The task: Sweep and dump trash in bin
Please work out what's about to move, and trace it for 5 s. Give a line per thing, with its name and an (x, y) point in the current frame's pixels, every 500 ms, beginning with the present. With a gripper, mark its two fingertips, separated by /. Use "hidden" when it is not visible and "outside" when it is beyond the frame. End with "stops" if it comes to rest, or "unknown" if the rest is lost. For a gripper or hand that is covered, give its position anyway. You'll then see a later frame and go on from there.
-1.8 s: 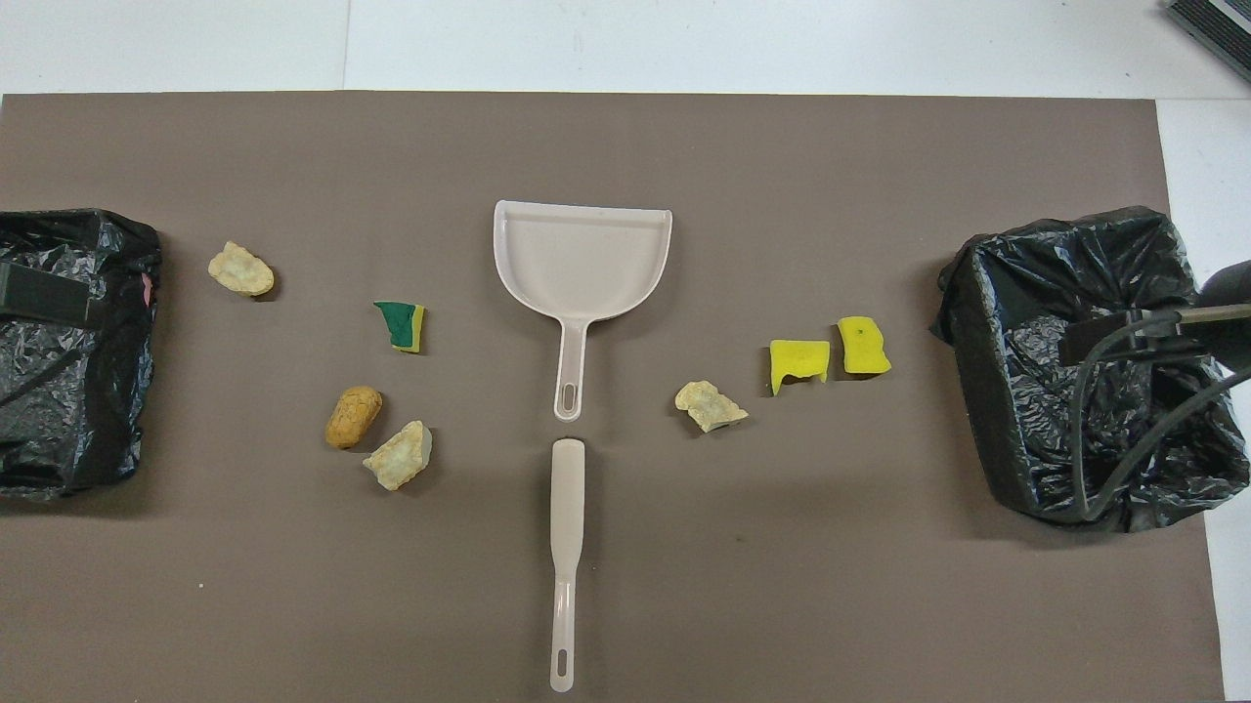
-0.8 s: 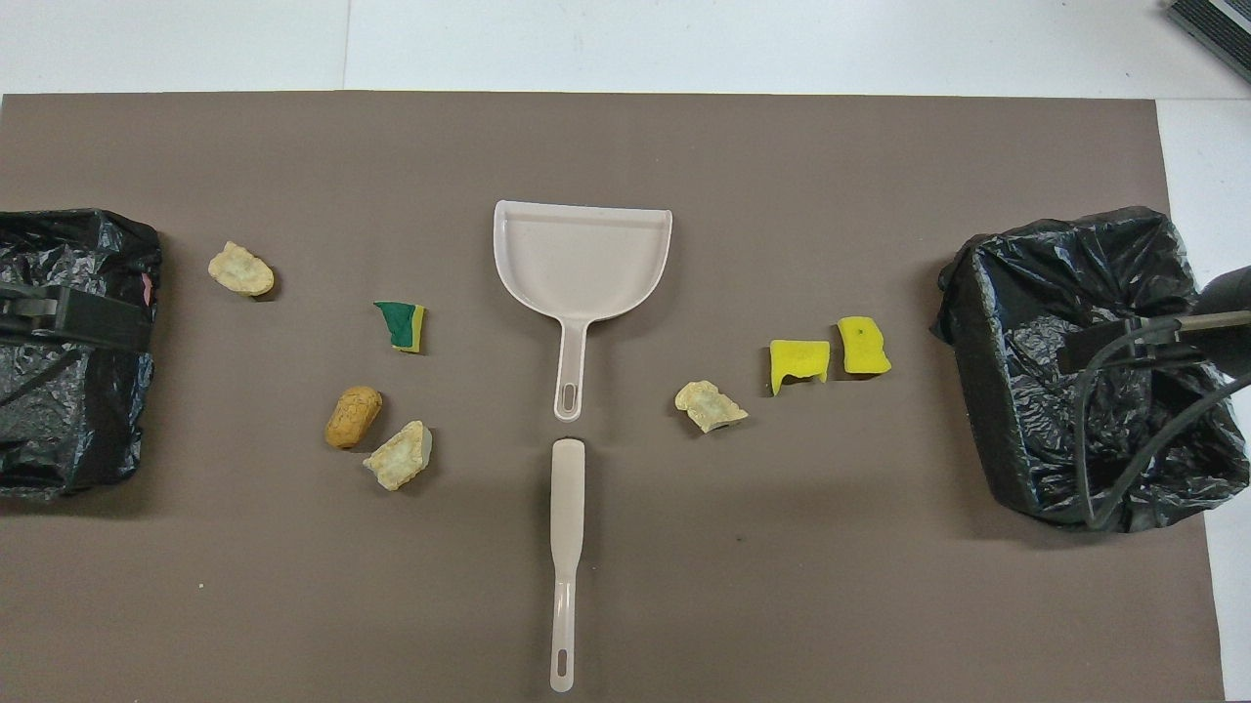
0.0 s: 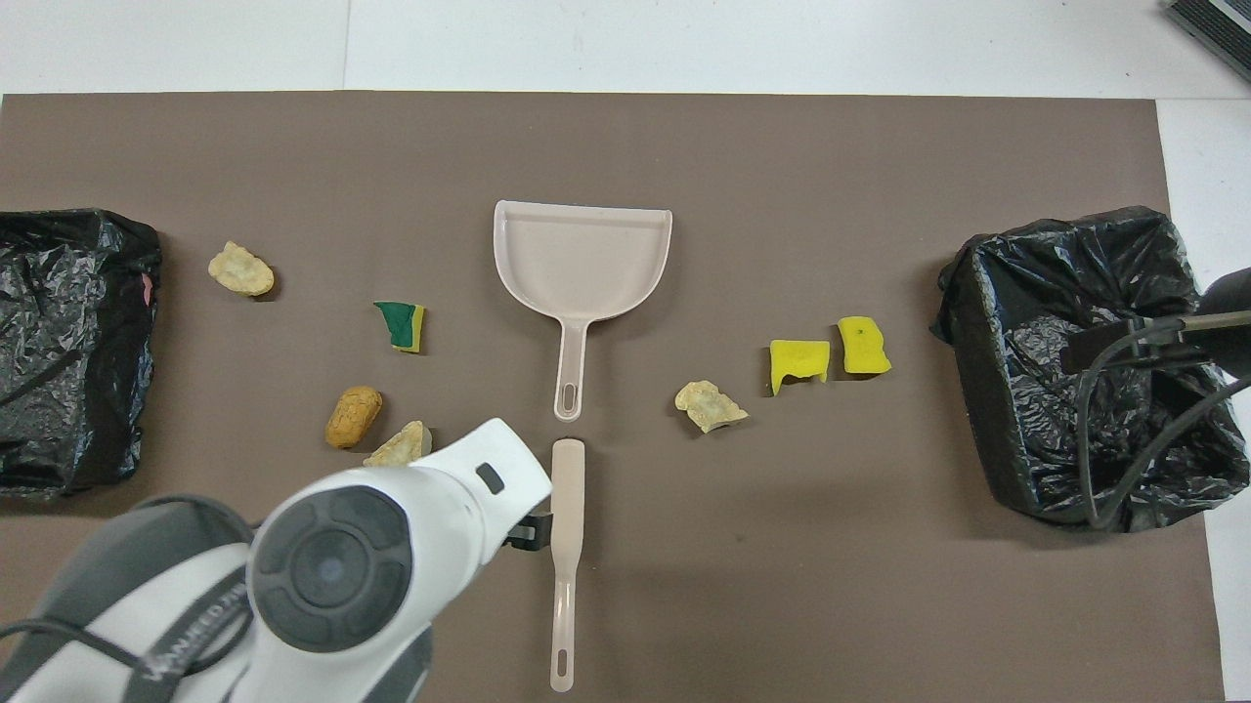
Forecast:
beige dustpan: (581, 277) (581, 277) (581, 277) (581, 277) (581, 277) (581, 277) (581, 277) (581, 277) (576, 273) (626, 257) (649, 310)
beige hand brush: (565, 560) (565, 560) (566, 560) (545, 559) (460, 526) (306, 392) (195, 300) (180, 294) (245, 338) (323, 388) (331, 376)
pale bread piece: (240, 269) (240, 269) (240, 269) (240, 269) (240, 269) (240, 269) (240, 269) (240, 269) (307, 304) (391, 355) (412, 368)
green and yellow sponge piece: (401, 326) (401, 326) (401, 326) (401, 326) (401, 326) (401, 326) (401, 326) (401, 326) (401, 326) (422, 330) (430, 329)
robot's left gripper: (519, 515)/(428, 505) (597, 596)/(521, 588) (581, 604)/(537, 600) (567, 600)/(546, 599) (468, 567)/(446, 569) (319, 431)/(297, 432) (202, 334)/(178, 334) (168, 321)/(144, 320) (240, 380)/(218, 376) (329, 437)/(309, 431) (335, 423)/(315, 416)
robot's right gripper: (1169, 353)/(1067, 359) (1160, 368)/(1059, 373) (1144, 376)/(1046, 382) (1168, 376)/(1069, 379) (1058, 338)/(967, 348) (859, 310)/(780, 316) (680, 345)/(603, 344) (600, 361)/(539, 364) (585, 358)/(558, 359) (666, 325)/(642, 334) (751, 332)/(738, 354)

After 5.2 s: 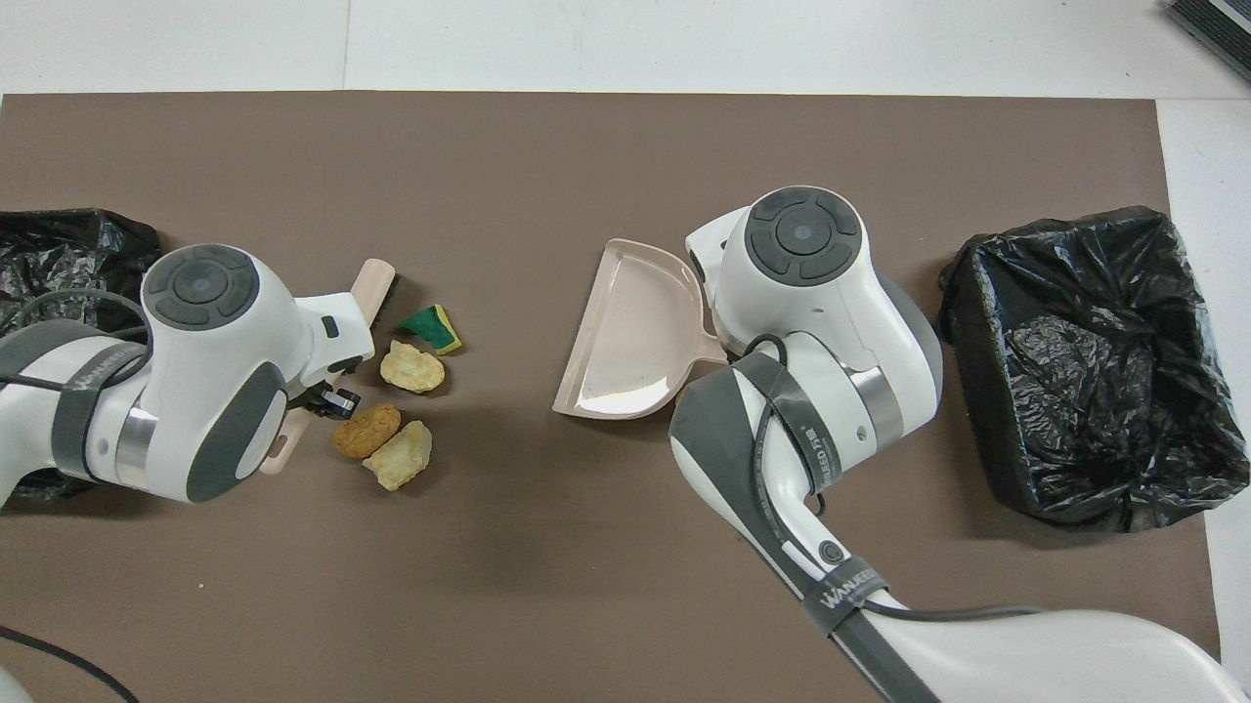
beige dustpan: (651, 338) (630, 364) (609, 371) (595, 370) (588, 372) (583, 383) (566, 395) (558, 396) (559, 394) (577, 371) (603, 339)
beige hand brush: (326, 365) (310, 367) (361, 393) (481, 435) (498, 466) (377, 512) (282, 533) (355, 533) (438, 525) (506, 491) (490, 503)
pale bread piece: (412, 367) (412, 367) (424, 371) (532, 407) (578, 428) (570, 438) (547, 451) (536, 451) (536, 451) (594, 403) (626, 370)
green and yellow sponge piece: (430, 328) (430, 328) (434, 328) (534, 335) (584, 336) (576, 346) (561, 359) (554, 363) (553, 361) (578, 331) (611, 296)
brown nugget: (366, 430) (366, 430) (366, 430) hidden (366, 430) hidden (366, 429) (373, 424) (461, 412) (529, 348) (563, 308)
pale bread piece: (399, 455) (399, 455) (399, 455) hidden hidden hidden (399, 455) (401, 455) (467, 455) (546, 398) (577, 362)
robot's left gripper: (319, 403)/(299, 395) (301, 405)/(281, 399) (366, 428)/(345, 426) (510, 484)/(490, 481) (531, 485)/(509, 486) (381, 557)/(355, 564) (313, 562)/(291, 574) (382, 558)/(362, 569) (462, 556)/(442, 562) (533, 522)/(513, 526) (516, 534)/(495, 537)
robot's right gripper: (742, 341)/(735, 366) (716, 340)/(718, 366) (696, 336)/(700, 361) (684, 331)/(688, 356) (684, 331)/(687, 356) (682, 347)/(687, 372) (664, 366)/(666, 391) (655, 373)/(656, 398) (657, 372)/(658, 397) (671, 358)/(671, 383) (700, 333)/(698, 358)

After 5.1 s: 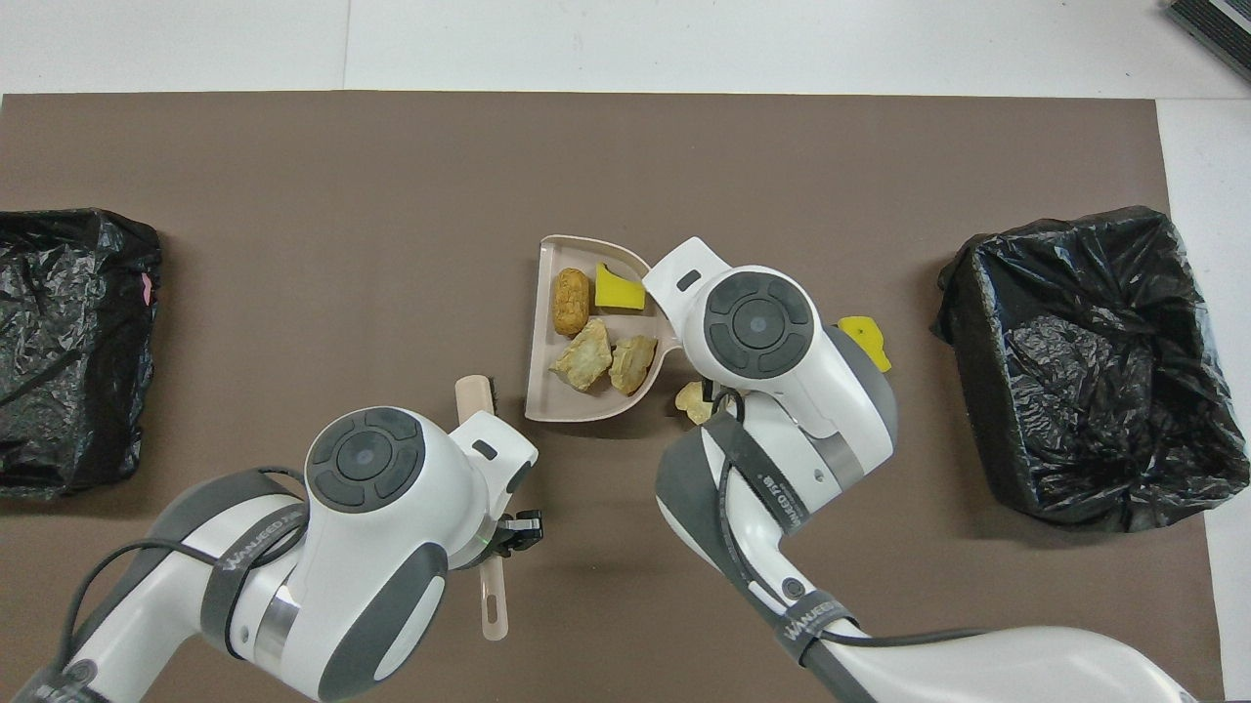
beige dustpan: (608, 332) (710, 323) (898, 309) (1101, 323) (1200, 343) (1223, 338) (1225, 336) (1113, 311) (995, 269) (812, 264) (653, 285)
beige hand brush: (485, 506) (495, 583) (542, 627) (557, 625) stops
pale bread piece: (631, 363) (735, 352) (920, 339) (1116, 351) (1125, 372) (1071, 366) (1029, 355) (1024, 353) (1024, 353) hidden (1024, 353)
green and yellow sponge piece: (618, 289) (715, 280) (895, 264) (1091, 274) (1174, 296) (1153, 315) (1097, 349) hidden hidden hidden (1089, 361)
brown nugget: (569, 301) (663, 290) (839, 275) (1029, 281) (1066, 303) (1052, 303) (1048, 303) hidden (1048, 303) hidden (1048, 303)
pale bread piece: (582, 355) (681, 348) (862, 335) (1049, 346) (1073, 397) (1054, 410) (1050, 403) (1050, 402) (1050, 402) hidden (1050, 402)
robot's left gripper: (505, 541)/(483, 545) (517, 626)/(495, 630) (560, 674)/(538, 677) (574, 660)/(554, 663) (593, 657)/(542, 663) (570, 576)/(488, 584) (444, 461)/(351, 461) (292, 426)/(179, 419) (241, 402)/(124, 396) (222, 388)/(102, 381) (221, 391)/(101, 384)
robot's right gripper: (711, 324)/(709, 349) (834, 295)/(836, 322) (1008, 273)/(1011, 301) outside outside outside outside outside (1117, 332)/(1094, 355) (853, 360)/(826, 372) (671, 379)/(643, 384)

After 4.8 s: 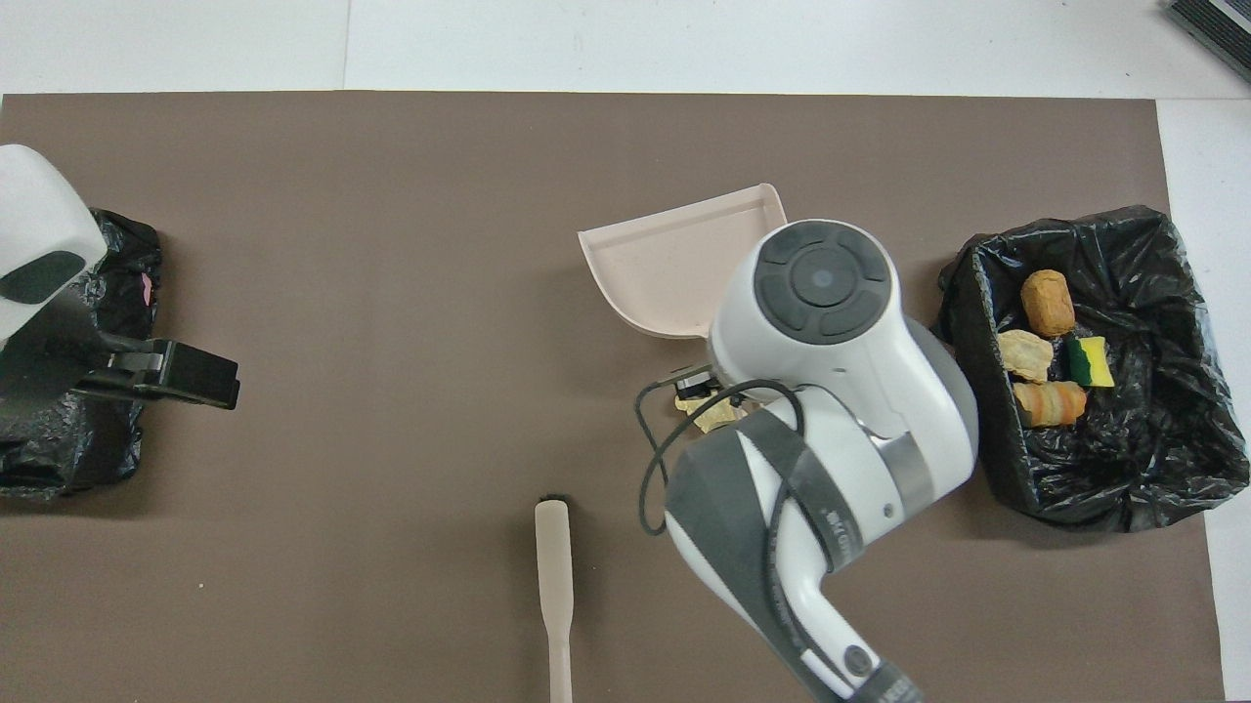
beige dustpan: (694, 273) (599, 301) (571, 307) (571, 307) (571, 307) (571, 307) (571, 307) (571, 307) (571, 309) (558, 316) (567, 354)
beige hand brush: (557, 623) (557, 623) (557, 623) (557, 623) (557, 623) (557, 623) (558, 624) (601, 619) (708, 539) (831, 464) (927, 423)
robot's left gripper: (222, 391)/(102, 383) (223, 390)/(103, 382) (238, 355)/(120, 347) (335, 269)/(236, 259) (496, 283)/(410, 274) (593, 368)/(519, 363) (590, 376)/(521, 372) (590, 379)/(534, 375) (583, 386)/(546, 383) (550, 394)/(527, 388) (515, 430)/(496, 413)
robot's right gripper: (749, 373)/(721, 381) (601, 388)/(575, 390) (592, 386)/(544, 389) (586, 441)/(510, 444) (565, 612)/(489, 613) (575, 669)/(506, 667) (568, 667)/(532, 665) (605, 668)/(584, 665) (707, 584)/(686, 578) (838, 503)/(816, 501) (951, 449)/(929, 451)

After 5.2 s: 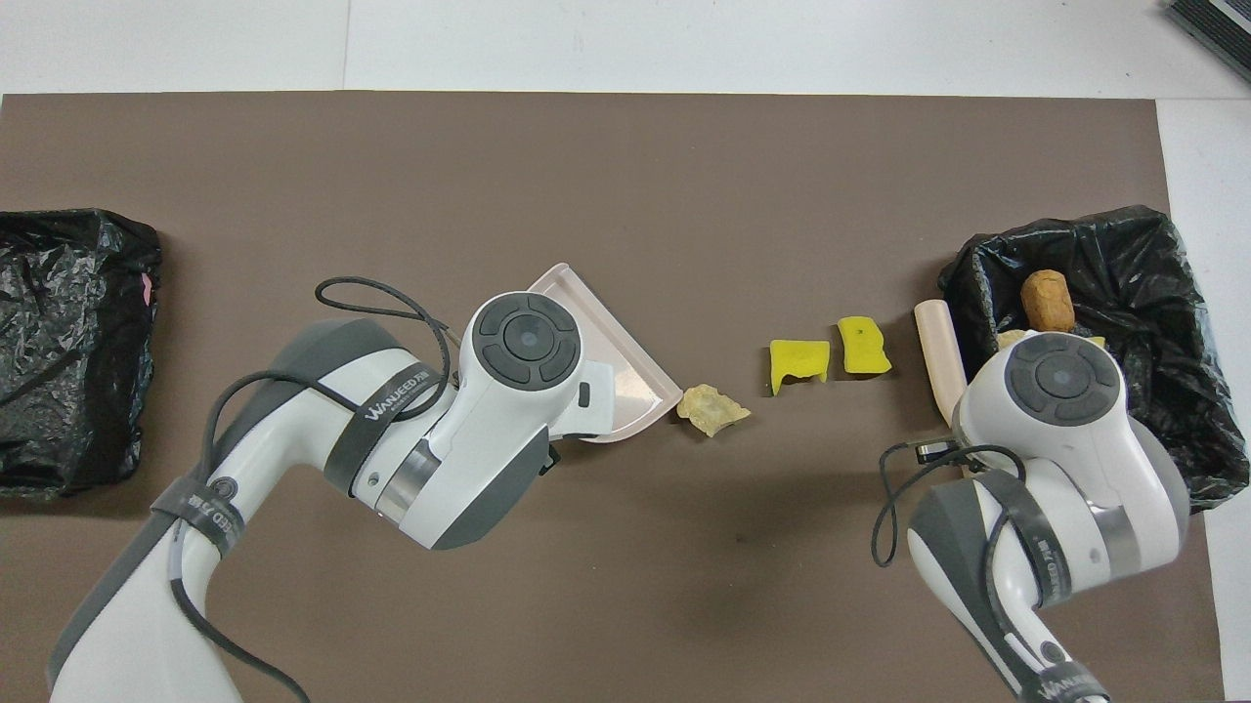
beige dustpan: (573, 371) (582, 404) (601, 418) (601, 413) (582, 400) (540, 370) (401, 334) (170, 296) (16, 293) hidden hidden
beige hand brush: (958, 412) (888, 427) (789, 450) (714, 464) (710, 463) (730, 453) (663, 499) (594, 562) (599, 572) stops
pale bread piece: (711, 408) (713, 418) (688, 431) (652, 451) (609, 442) (555, 414) (413, 381) (186, 348) (24, 359) (7, 395) (22, 425)
yellow sponge piece: (798, 363) (784, 365) (684, 379) (605, 399) (570, 393) (518, 365) (377, 331) (147, 294) (0, 285) hidden hidden
yellow sponge piece: (862, 346) (831, 354) (732, 371) (651, 388) (618, 387) (580, 357) (444, 325) (210, 288) (45, 287) hidden hidden
robot's left gripper: (510, 436)/(493, 418) (509, 462)/(497, 440) (526, 472)/(515, 449) (531, 462)/(522, 440) (512, 442)/(504, 419) (462, 407)/(456, 383) (276, 352)/(273, 326) (17, 335)/(9, 307) outside outside outside
robot's right gripper: (973, 450)/(951, 452) (905, 464)/(885, 468) (807, 493)/(787, 497) (712, 507)/(693, 512) (760, 494)/(740, 500) (772, 491)/(751, 497) (680, 544)/(659, 548) (593, 606)/(572, 607) (615, 579)/(549, 579) (718, 483)/(631, 494) (893, 365)/(807, 393)

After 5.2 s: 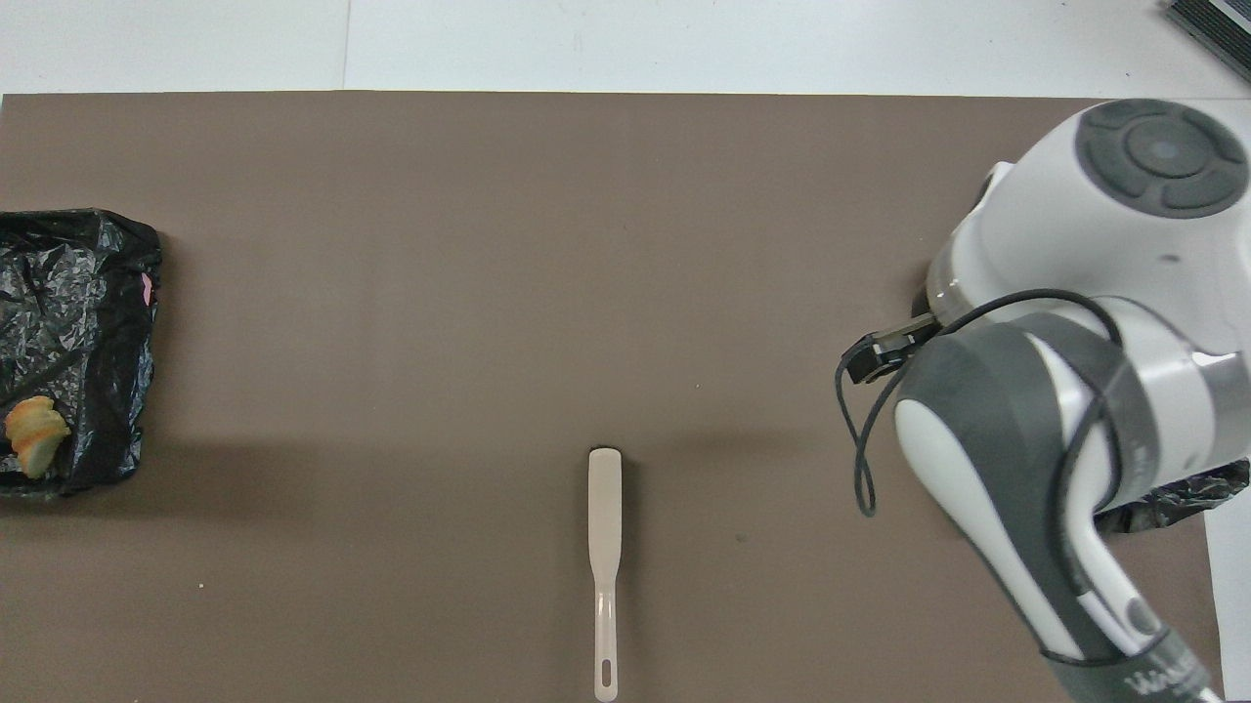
beige dustpan: hidden hidden hidden hidden (238, 250) (440, 255) (567, 269) (595, 291) (602, 301) stops
yellow sponge piece: hidden hidden (0, 367) (4, 404) stops
robot's left gripper: outside outside outside outside (179, 317)/(158, 295) (460, 338)/(435, 329) (575, 348)/(549, 347) (617, 370)/(586, 371) (600, 325)/(522, 331) (415, 278)/(317, 279) (219, 326)/(98, 322)
robot's right gripper: (960, 337)/(872, 366) (1145, 312)/(1047, 321) (1204, 336)/(1104, 336) (1177, 336)/(1079, 338) stops

